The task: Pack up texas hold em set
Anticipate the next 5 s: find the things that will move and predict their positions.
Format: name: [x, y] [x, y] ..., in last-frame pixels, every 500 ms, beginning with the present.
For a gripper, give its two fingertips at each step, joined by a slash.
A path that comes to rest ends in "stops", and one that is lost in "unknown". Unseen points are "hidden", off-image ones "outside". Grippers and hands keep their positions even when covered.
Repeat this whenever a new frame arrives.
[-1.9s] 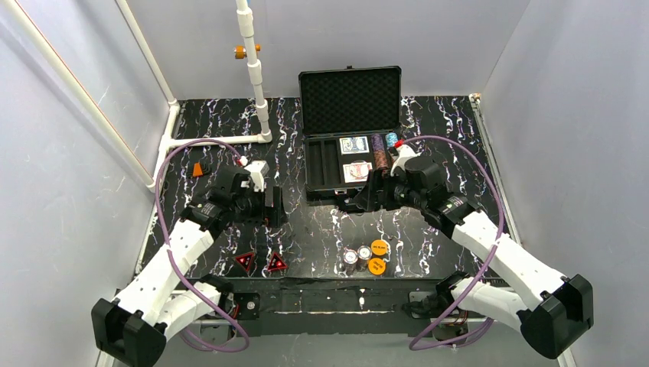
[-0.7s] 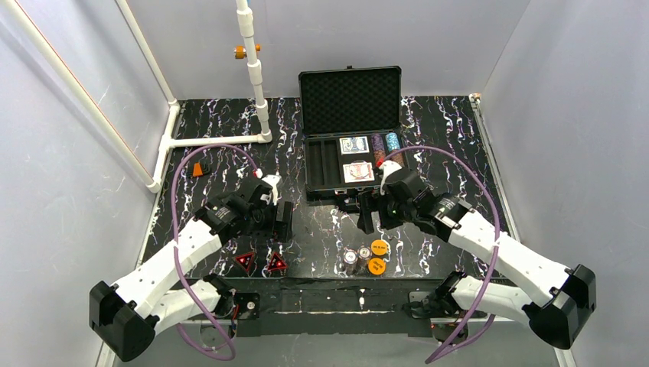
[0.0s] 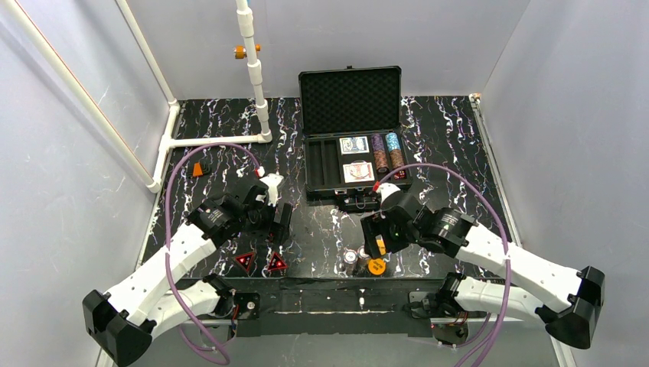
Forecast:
red poker chip stack: [363, 256] [363, 256] [363, 256] hidden hidden hidden hidden hidden hidden hidden [317, 218]
left gripper: [280, 243]/[267, 239] [279, 243]/[266, 239] [279, 243]/[266, 239] [279, 243]/[266, 239] [279, 243]/[266, 239] [279, 243]/[266, 239] [279, 243]/[266, 239] [279, 243]/[267, 239] [278, 242]/[266, 238] [279, 240]/[277, 231] [281, 240]/[297, 224]
right gripper: [371, 256]/[391, 250] [371, 269]/[391, 263] [367, 270]/[388, 263] [365, 267]/[384, 260] [363, 266]/[378, 260] [361, 264]/[376, 258] [361, 263]/[375, 257] [360, 262]/[373, 256] [357, 252]/[370, 247] [348, 239]/[362, 235] [329, 228]/[342, 227]

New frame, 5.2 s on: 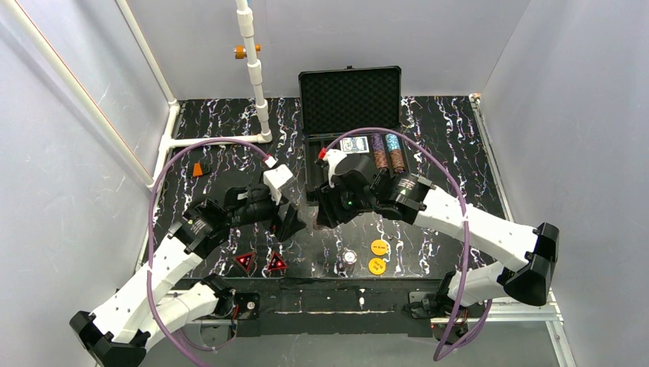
red poker chip stack: [317, 218] [304, 221] [303, 219] hidden [306, 216] [312, 203] [315, 185] [315, 169] [314, 158] stops
left gripper: [282, 241]/[304, 224] [287, 244]/[310, 234] [290, 241]/[311, 233] [298, 227]/[311, 231] [303, 214]/[312, 228] [311, 196]/[315, 215] [312, 181]/[319, 194] [310, 168]/[323, 172] [307, 157]/[323, 157] stops
right gripper: [317, 225]/[332, 227] [307, 229]/[322, 228] [305, 226]/[321, 227] [304, 222]/[320, 223] [305, 210]/[321, 214] [335, 189]/[349, 203] [354, 184]/[367, 203] [363, 185]/[374, 208] [366, 186]/[376, 209] stops

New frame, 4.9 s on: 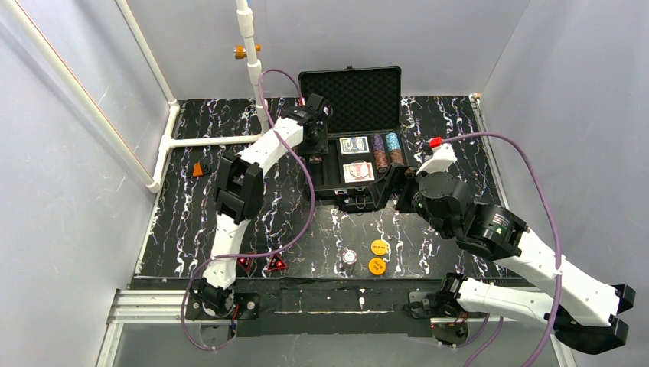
left gripper: [308, 154]/[324, 154] [303, 154]/[319, 154] [298, 154]/[314, 153] [303, 162]/[318, 161] [309, 167]/[325, 167] [309, 164]/[326, 165] [301, 171]/[311, 172] [283, 192]/[276, 192] [267, 218]/[253, 218] [263, 228]/[247, 228] [263, 228]/[248, 228]
right gripper: [368, 188]/[378, 209] [368, 188]/[378, 209] [368, 189]/[378, 210] [368, 190]/[378, 210] [369, 191]/[378, 212] [371, 193]/[381, 213] [369, 207]/[382, 221] [361, 236]/[381, 237] [358, 252]/[380, 248] [351, 257]/[373, 253] [346, 259]/[366, 256]

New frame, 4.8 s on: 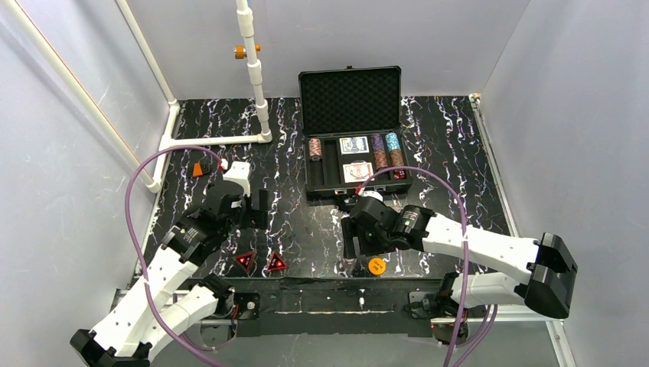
red poker chip stack: [349, 261] [349, 261] [349, 261] hidden hidden [331, 239] [324, 240] [316, 240] [312, 237] [310, 234] [308, 232]
left gripper: [263, 228]/[247, 228] [264, 228]/[248, 228] [263, 229]/[248, 228] [262, 231]/[246, 230] [261, 234]/[245, 232] [273, 243]/[283, 234] [281, 246]/[306, 237] [288, 245]/[313, 240] [295, 245]/[317, 243] [303, 235]/[317, 243] [305, 230]/[316, 242]
right gripper: [348, 258]/[369, 255] [344, 261]/[362, 257] [342, 262]/[358, 259] [341, 259]/[356, 255] [339, 255]/[354, 252] [333, 246]/[347, 242] [326, 240]/[339, 236] [319, 239]/[334, 235] [314, 237]/[329, 233] [310, 233]/[325, 231] [308, 230]/[322, 228]

